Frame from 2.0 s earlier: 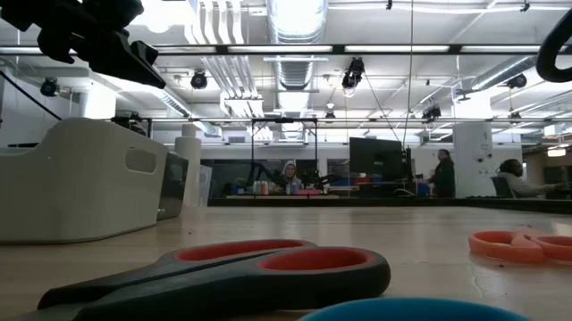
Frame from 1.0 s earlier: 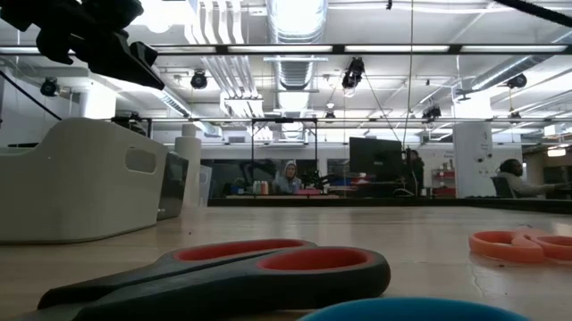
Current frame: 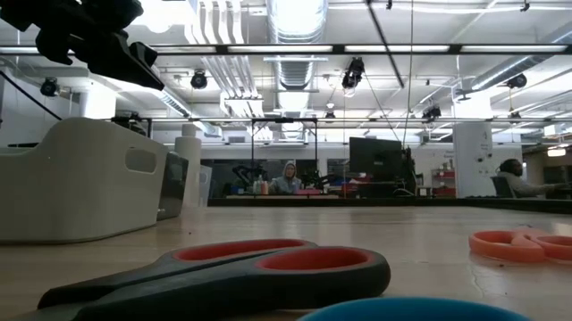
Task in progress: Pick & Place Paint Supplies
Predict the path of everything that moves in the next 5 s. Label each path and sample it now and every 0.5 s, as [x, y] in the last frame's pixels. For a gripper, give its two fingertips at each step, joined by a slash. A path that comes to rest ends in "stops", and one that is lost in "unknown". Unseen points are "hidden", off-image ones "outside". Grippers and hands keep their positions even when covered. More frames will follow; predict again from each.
thin black paintbrush: [375, 20] [285, 34] [253, 19] [236, 13] [234, 14] [217, 6] [208, 4] [205, 4] [201, 0] stops
robot's left gripper: [161, 88]/[158, 87] [161, 88]/[158, 87] [161, 88]/[158, 87] [161, 88]/[158, 87] [164, 84]/[162, 83] [193, 39]/[191, 33] [199, 41]/[195, 36] [194, 28]/[189, 22] stops
robot's right gripper: outside [280, 24]/[280, 25] outside outside outside outside outside outside outside outside outside

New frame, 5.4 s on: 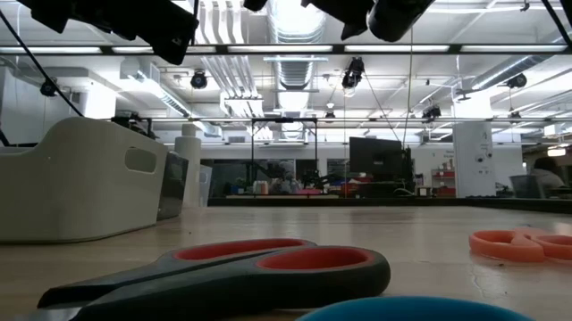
robot's left gripper: [197, 26]/[191, 21] [200, 24]/[195, 19] outside [207, 2]/outside [206, 5]/outside [207, 2]/outside [207, 3]/outside [204, 2]/[203, 1] stops

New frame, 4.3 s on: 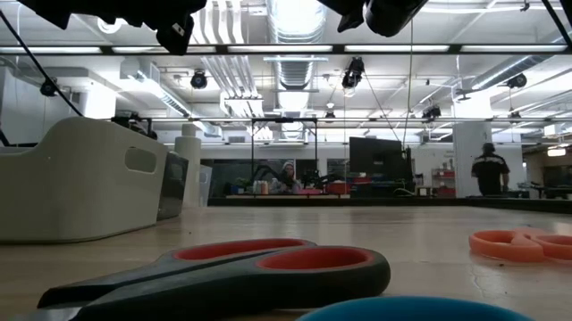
robot's right gripper: outside outside outside outside outside outside outside outside outside outside outside/[337, 14]

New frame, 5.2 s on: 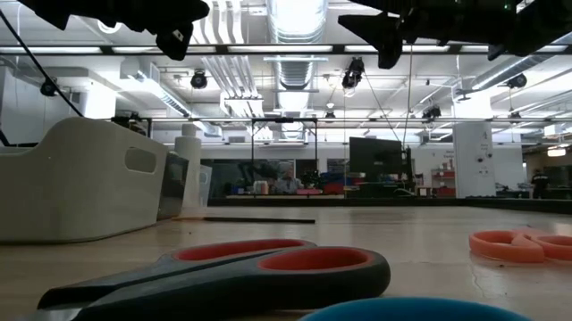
thin black paintbrush: [243, 219] [243, 219] [243, 219] [243, 219] [243, 219] [243, 219] [243, 219] [244, 219] [248, 212] [263, 191] [294, 141]
robot's left gripper: [206, 12]/[206, 12] [206, 15]/[205, 15] outside [191, 17]/[191, 17] [190, 23]/[190, 23] stops
robot's right gripper: outside/[336, 20] outside/[337, 16] [288, 70]/[290, 87] [248, 158]/[256, 166] [231, 213]/[242, 214] [241, 227]/[251, 222] [248, 234]/[255, 228] [252, 233]/[252, 233] [253, 219]/[253, 219] [265, 205]/[265, 205] [298, 141]/[298, 141]

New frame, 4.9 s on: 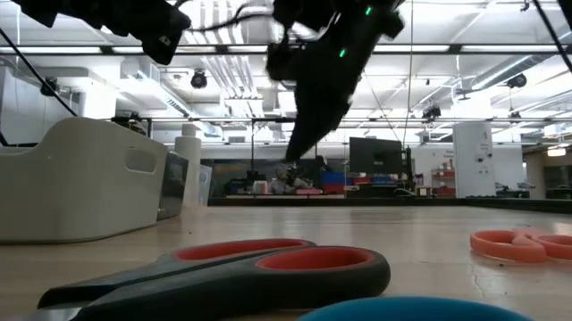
thin black paintbrush: [288, 160] [312, 76] [313, 50] [310, 49] [310, 49] [309, 47] [303, 36] [279, 32] [241, 33] [203, 34] [189, 30]
robot's left gripper: [189, 24]/[189, 24] [188, 28]/[188, 28] [196, 24]/[195, 23] [199, 24]/[199, 23] [203, 18]/[199, 9] [202, 20]/[198, 11] [207, 27]/[195, 5] [208, 31]/[193, 1] [210, 38]/[202, 12] stops
robot's right gripper: [290, 161]/[290, 161] [313, 69]/[313, 69] [313, 50]/[313, 50] [312, 49]/[312, 49] [312, 49]/[312, 49] [312, 49]/[312, 49] [311, 48]/[311, 48] outside outside [202, 18]/[202, 18] [186, 29]/[186, 29]

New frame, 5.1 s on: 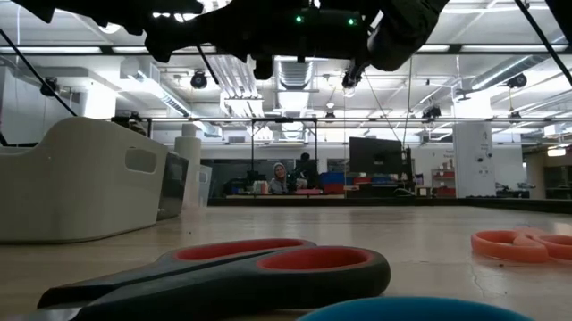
thin black paintbrush: [189, 29] [192, 24] [199, 19] [206, 16] stops
robot's left gripper: [210, 38]/[201, 13] [212, 31]/[204, 5] [211, 22]/[206, 5] [213, 12]/outside [212, 14]/outside [210, 8]/[210, 7] stops
robot's right gripper: [187, 26]/[187, 26] [192, 20]/[192, 20] [198, 11]/[198, 11] [207, 19]/[207, 19] [207, 19]/[207, 19] [207, 19]/[207, 20] [207, 20]/[207, 21] stops

